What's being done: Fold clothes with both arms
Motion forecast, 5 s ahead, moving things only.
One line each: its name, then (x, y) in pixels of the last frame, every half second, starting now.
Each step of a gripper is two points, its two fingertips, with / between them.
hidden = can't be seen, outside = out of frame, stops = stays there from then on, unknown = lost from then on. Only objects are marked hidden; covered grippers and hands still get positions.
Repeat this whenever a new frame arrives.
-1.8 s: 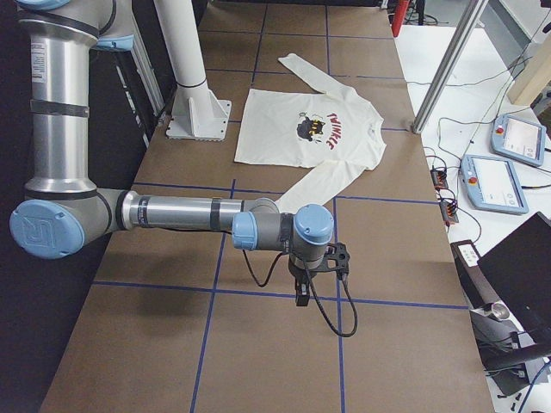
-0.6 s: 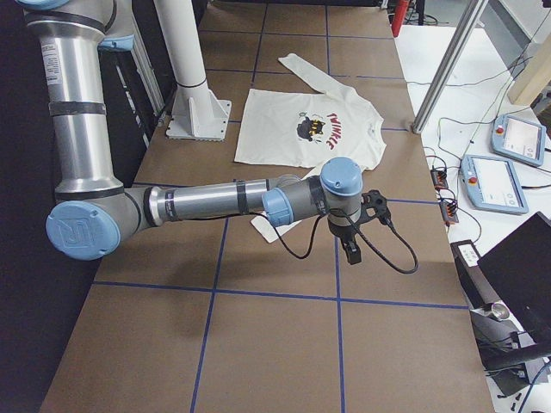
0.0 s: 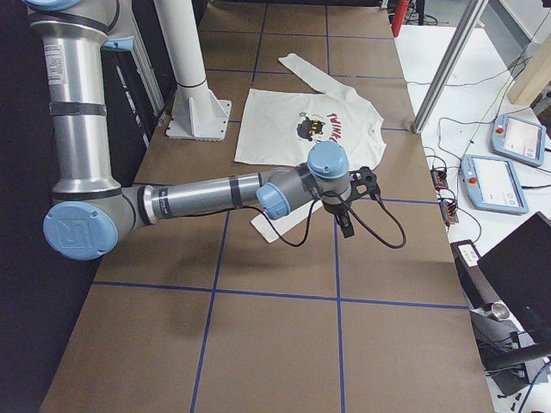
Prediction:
robot's right gripper: (338, 210)/(350, 237) (313, 202)/(318, 225) (287, 219)/(287, 234) (278, 229)/(278, 243) (273, 231)/(273, 245) (272, 232)/(272, 239) (274, 230)/(274, 230) (286, 213)/(286, 213) (324, 163)/(324, 163) (351, 96)/(351, 96) (343, 77)/(343, 77)

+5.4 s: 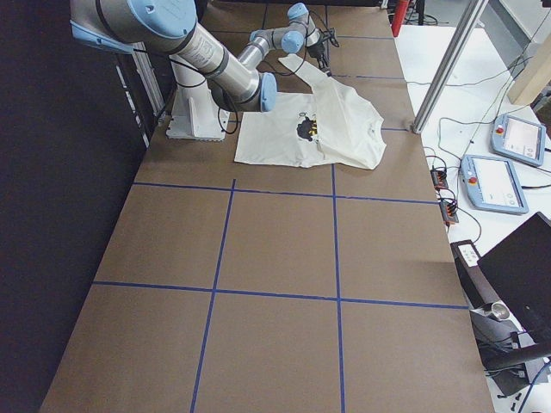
robot's left gripper: outside outside outside outside/(312, 2) (307, 7)/(299, 14) (295, 27)/(286, 34) (285, 47)/(277, 55) (285, 53)/(278, 60) (286, 58)/(280, 64) stops
robot's right gripper: (331, 76)/(331, 77) (331, 62)/(331, 70) (349, 59)/(349, 72) (360, 91)/(364, 105) (343, 122)/(350, 139) (331, 130)/(338, 148) (328, 132)/(335, 150) stops

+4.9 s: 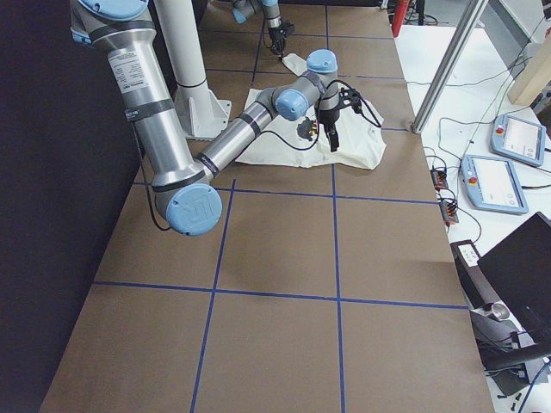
robot's left gripper: (284, 59)/(281, 62) (283, 58)/(283, 58) (305, 53)/(305, 53) (331, 54)/(331, 54) (356, 71)/(356, 72) (344, 107)/(344, 107) (333, 127)/(333, 127) (335, 123)/(330, 131) (352, 97)/(345, 107) (359, 53)/(349, 62) (362, 31)/(352, 41)
robot's right gripper: (328, 133)/(334, 151) (328, 134)/(334, 152) (328, 143)/(335, 161) (326, 169)/(337, 189) (325, 181)/(336, 202) (325, 183)/(336, 203) (326, 183)/(336, 203) (327, 181)/(338, 202) (333, 161)/(345, 180) (334, 126)/(349, 139) (323, 115)/(338, 123)

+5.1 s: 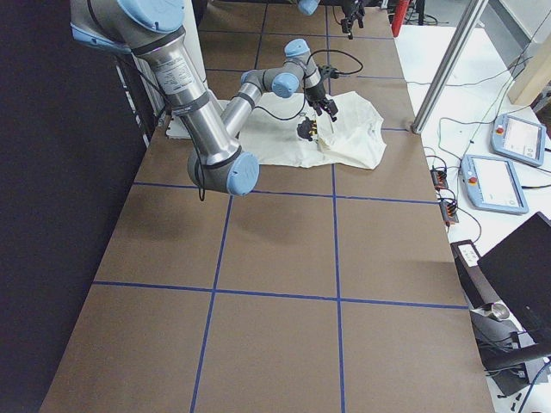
robot's left gripper: (362, 29)/(352, 40) (360, 30)/(350, 40) (359, 30)/(349, 40) (359, 30)/(349, 40) (358, 31)/(349, 40) (358, 31)/(349, 40) (358, 30)/(348, 40) (358, 30)/(348, 39) (358, 30)/(348, 39) (357, 29)/(348, 39) (338, 29)/(331, 37)
robot's right gripper: (322, 115)/(336, 121) (319, 123)/(331, 125) (318, 134)/(329, 133) (318, 137)/(327, 136) (321, 139)/(325, 138) (331, 136)/(331, 136) (350, 139)/(350, 139) (359, 146)/(359, 146) (360, 148)/(366, 147) (356, 129)/(372, 136) (331, 119)/(340, 134)

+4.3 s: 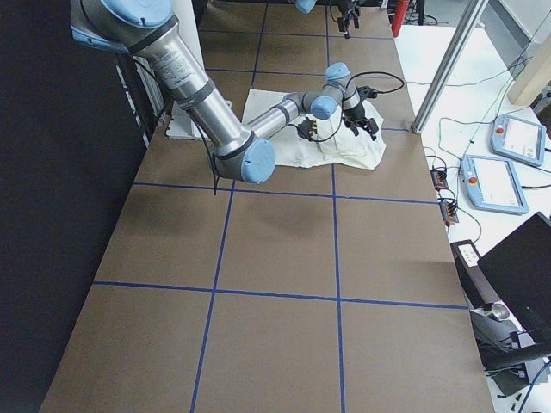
robot's left gripper: (357, 30)/(348, 39) (350, 27)/(342, 36) (314, 41)/(309, 48) (278, 66)/(277, 71) (254, 81)/(255, 85) (251, 85)/(252, 90) (250, 87)/(251, 92) stops
robot's right gripper: (359, 139)/(373, 142) (345, 120)/(356, 132) (306, 122)/(309, 140) (263, 134)/(260, 152) (244, 144)/(239, 160) stops

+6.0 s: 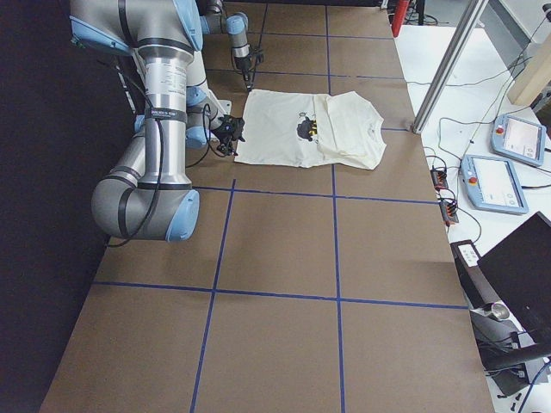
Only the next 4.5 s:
cream long-sleeve printed shirt: (310, 130) (310, 130) (310, 130) (308, 129) (301, 123) (293, 117) (290, 114) (306, 120) (309, 120) (311, 120)
robot's left gripper: (251, 92)/(251, 92) (250, 92)/(251, 92) (250, 92)/(250, 92) (250, 92)/(250, 92) (250, 91)/(250, 91) (240, 65)/(240, 65) (243, 38)/(243, 39) (280, 40)/(280, 40) (311, 47)/(311, 47) (328, 68)/(328, 68)
robot's right gripper: (244, 141)/(237, 156) (242, 151)/(235, 162) (241, 156)/(235, 166) (240, 158)/(237, 164) (240, 157)/(240, 158) (232, 130)/(232, 130) (231, 109)/(231, 109) (277, 107)/(277, 107) (317, 115)/(317, 115) (337, 134)/(337, 134)

